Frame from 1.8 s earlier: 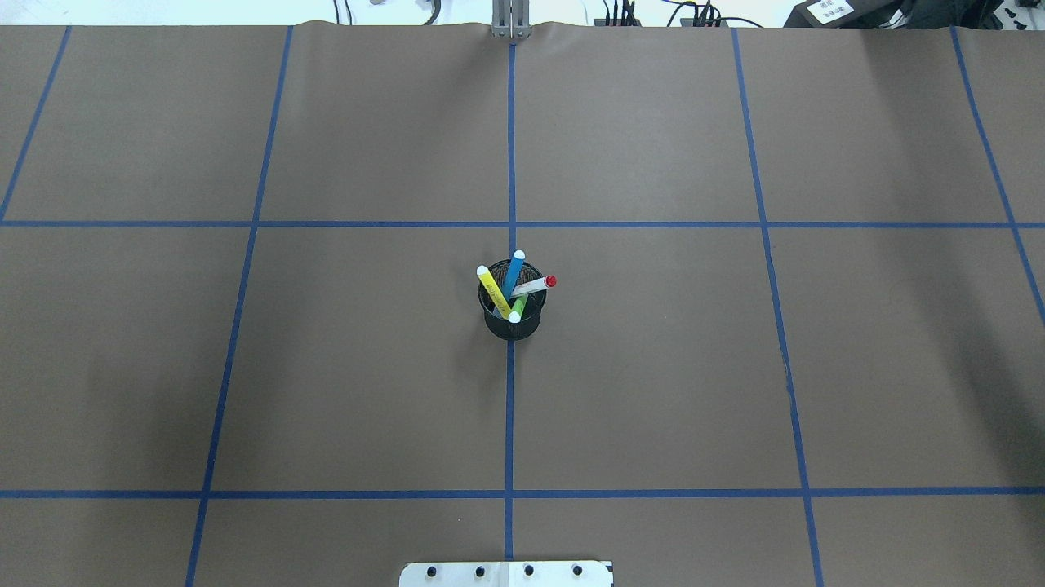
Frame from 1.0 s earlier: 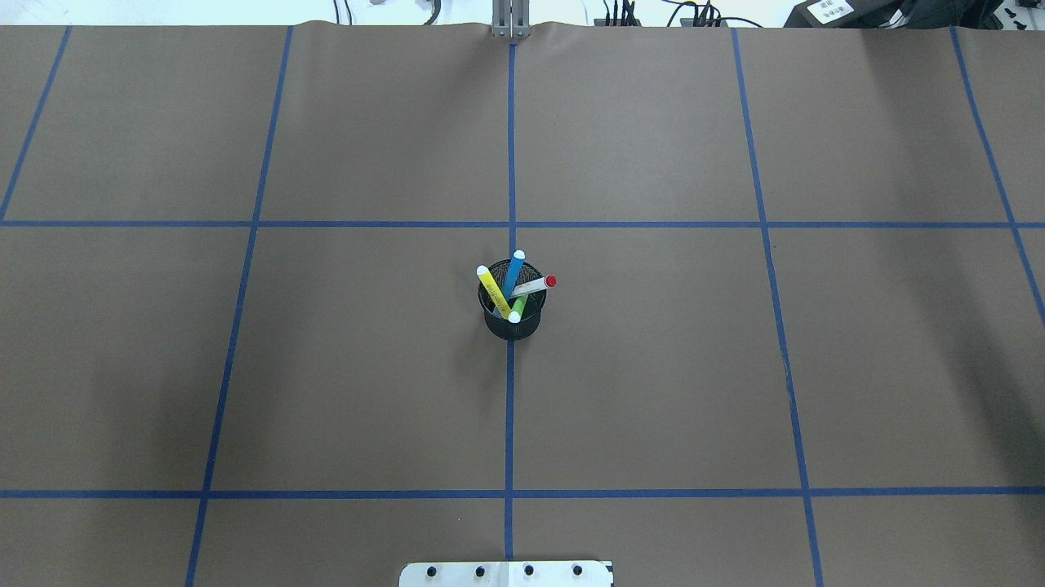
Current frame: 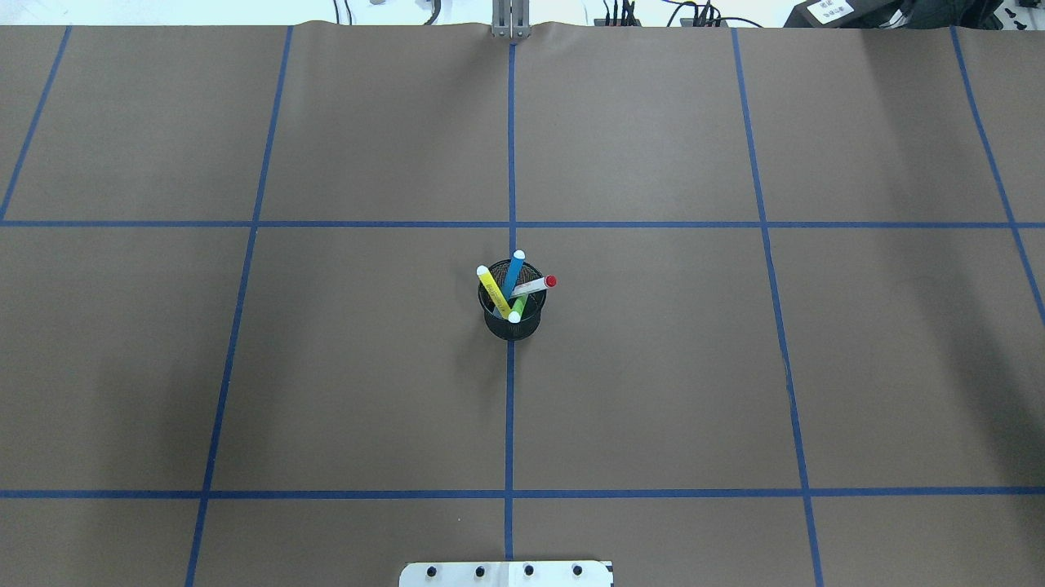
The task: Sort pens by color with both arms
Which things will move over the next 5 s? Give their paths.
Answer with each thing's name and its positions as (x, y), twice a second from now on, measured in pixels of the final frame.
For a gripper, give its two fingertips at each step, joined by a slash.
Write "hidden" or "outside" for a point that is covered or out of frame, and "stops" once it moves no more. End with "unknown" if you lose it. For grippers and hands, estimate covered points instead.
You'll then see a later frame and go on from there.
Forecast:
robot's right gripper: outside outside (1020, 213)/outside (891, 190)/(948, 194) (715, 192)/(770, 189) (588, 217)/(643, 203) (504, 213)/(556, 198) (488, 235)/(525, 221) (509, 254)/(527, 246) (507, 259)/(525, 252) (508, 263)/(526, 256)

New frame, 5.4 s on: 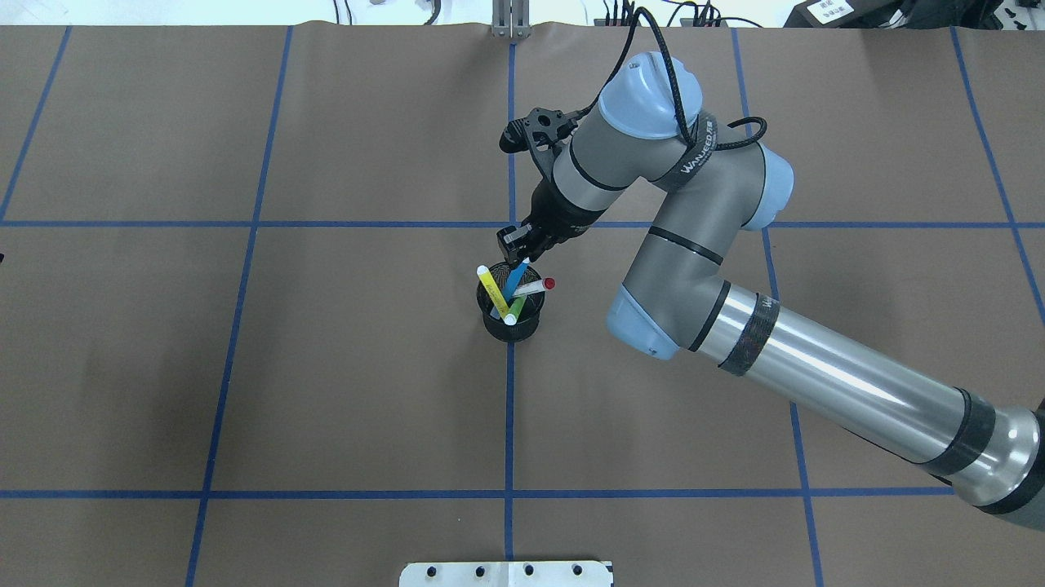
blue pen: (514, 282) (515, 280) (516, 270) (521, 236) (547, 180) (595, 111) (610, 97) (592, 107) (578, 121) (570, 129) (556, 135)
robot's left gripper: outside outside/(1, 264) outside/(2, 263) outside/(3, 262) outside/(3, 261) outside/(5, 258) outside/(8, 251) outside/(8, 243) outside/(4, 246) outside/(6, 247) outside/(18, 234)
robot's right gripper: (510, 265)/(528, 257) (514, 264)/(525, 260) (514, 250)/(525, 245) (530, 195)/(542, 192) (567, 115)/(580, 115) (612, 94)/(623, 95) (635, 77)/(646, 80) (598, 102)/(608, 105) (580, 110)/(591, 113) (581, 119)/(591, 121) (565, 119)/(607, 126)

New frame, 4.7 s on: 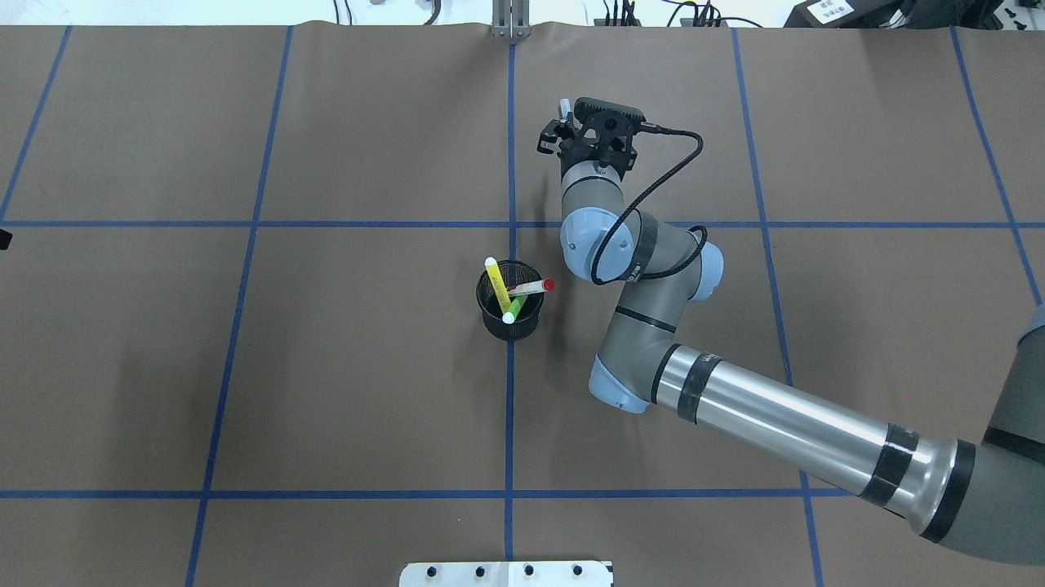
blue pen: (567, 130) (551, 137) (547, 137) (545, 137) hidden hidden hidden (545, 137) stops
robot's left gripper: outside/(8, 246) outside/(38, 215) (118, 190)/(181, 173) (290, 216)/(359, 193) (458, 226)/(526, 206) (523, 254)/(584, 242) (519, 269)/(577, 261) (516, 279)/(569, 271) (521, 287)/(562, 281) (535, 289)/(548, 287) (539, 275)/(552, 273)
robot's right gripper: (577, 120)/(593, 123) (562, 115)/(618, 124) (639, 112)/(694, 123) (765, 132)/(817, 146) (841, 148)/(890, 161) stops

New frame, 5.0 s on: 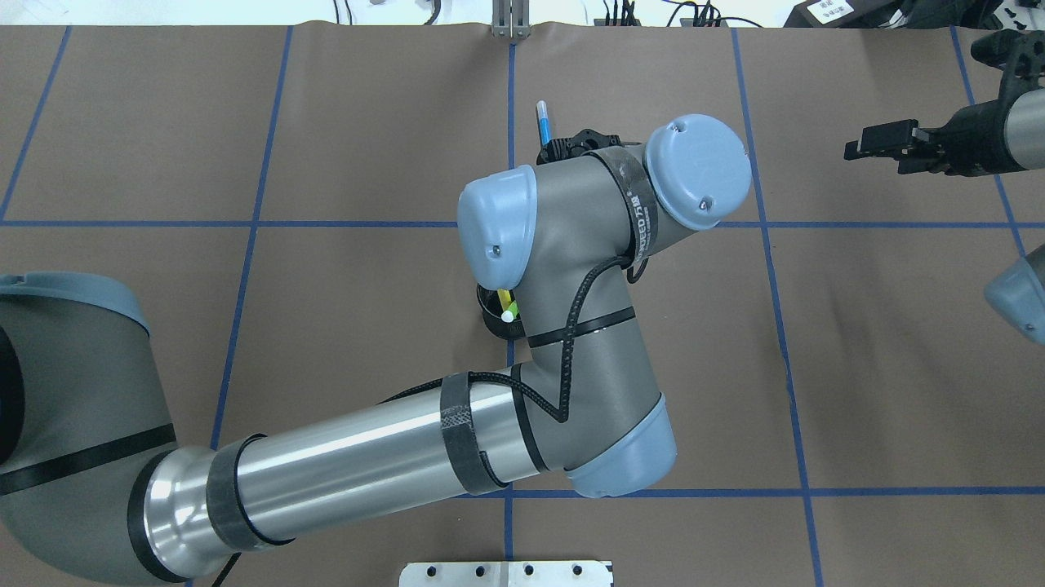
robot's left gripper: (539, 276)/(552, 274) (524, 227)/(539, 224) (515, 165)/(529, 161) (497, 122)/(508, 119) (494, 112)/(504, 109) (500, 114)/(511, 111) (489, 123)/(544, 110) (439, 178)/(502, 162) (394, 242)/(458, 216) (353, 253)/(418, 223) (321, 236)/(385, 203)
robot's right gripper: (846, 153)/(895, 167) (843, 153)/(893, 166) (828, 156)/(879, 167) (823, 151)/(874, 163) (823, 153)/(873, 165) (825, 156)/(876, 168) (823, 157)/(874, 169) (819, 159)/(870, 171) (789, 149)/(838, 167) (674, 155)/(717, 192) (550, 227)/(599, 271)

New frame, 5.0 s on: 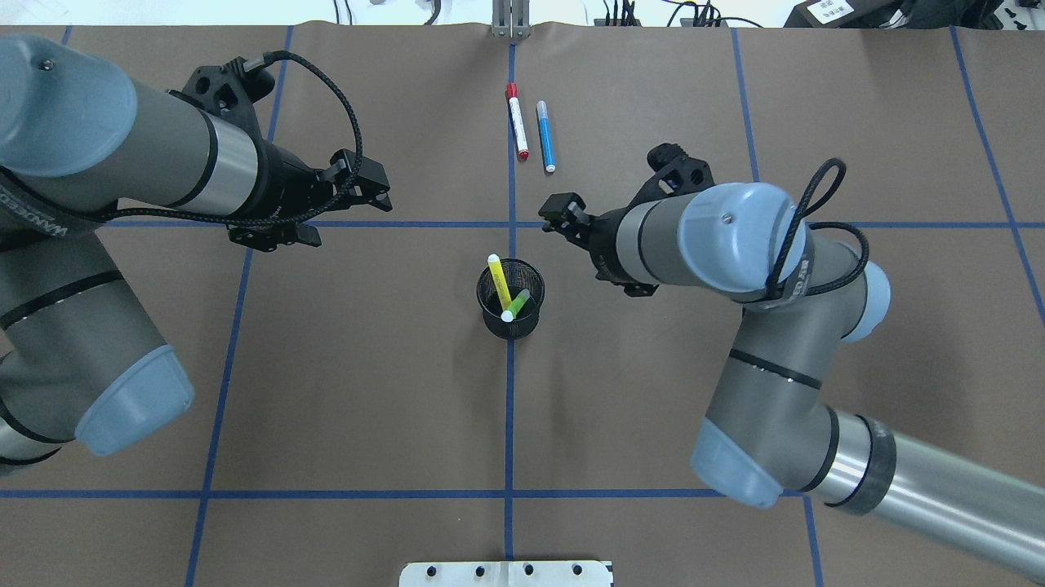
yellow pen: (501, 284) (501, 284) (501, 284) (501, 284) (501, 284) (501, 284) (504, 282) (516, 277) (522, 274) (522, 274) hidden
robot's left gripper: (322, 236)/(386, 204) (308, 231)/(372, 197) (305, 231)/(369, 198) (305, 231)/(369, 198) (304, 231)/(368, 198) (304, 232)/(368, 198) (304, 232)/(368, 199) (304, 232)/(368, 199) (305, 232)/(369, 199) (260, 209)/(323, 169) (208, 196)/(270, 149)
robot's right gripper: (553, 225)/(602, 268) (511, 277)/(555, 326) (487, 276)/(523, 328) (487, 293)/(518, 338) (488, 301)/(515, 340) (494, 295)/(518, 329) (504, 304)/(512, 314) (531, 261)/(540, 272) (524, 161)/(534, 174) (474, 88)/(483, 99) (459, 92)/(468, 99)

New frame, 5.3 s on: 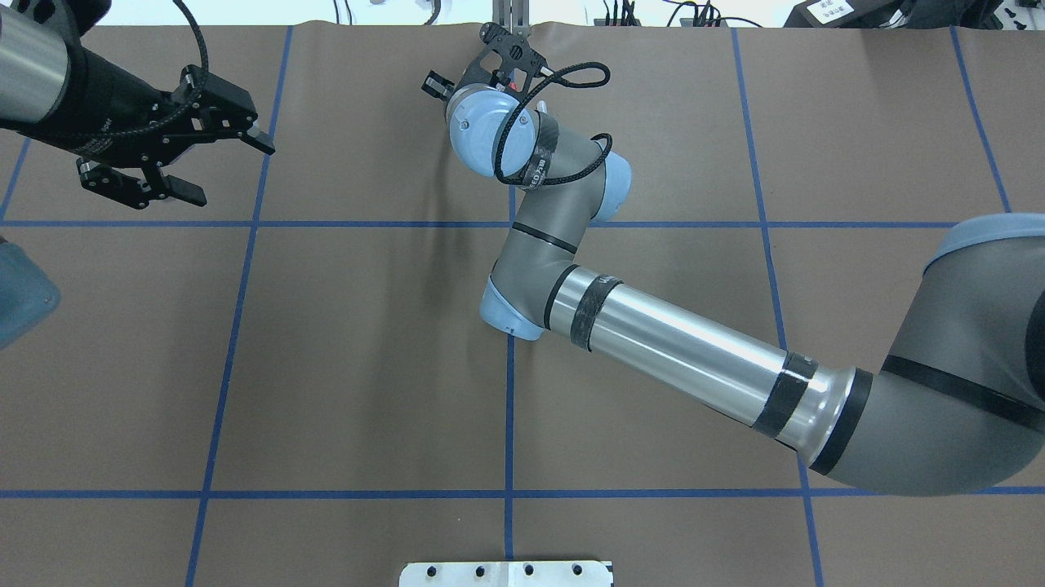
robot's left gripper: (207, 197)/(269, 149) (214, 196)/(276, 150) (269, 176)/(331, 132) (399, 163)/(461, 131) (450, 168)/(512, 158) (482, 192)/(542, 186) (491, 237)/(541, 233) (496, 256)/(541, 251) (499, 259)/(540, 255) (503, 257)/(539, 253) (519, 253)/(531, 252)
robot's right gripper: (461, 108)/(471, 113) (458, 114)/(475, 122) (521, 98)/(571, 126) (666, 113)/(715, 140) (704, 138)/(753, 161) (730, 157)/(779, 176) (747, 164)/(795, 183) stops

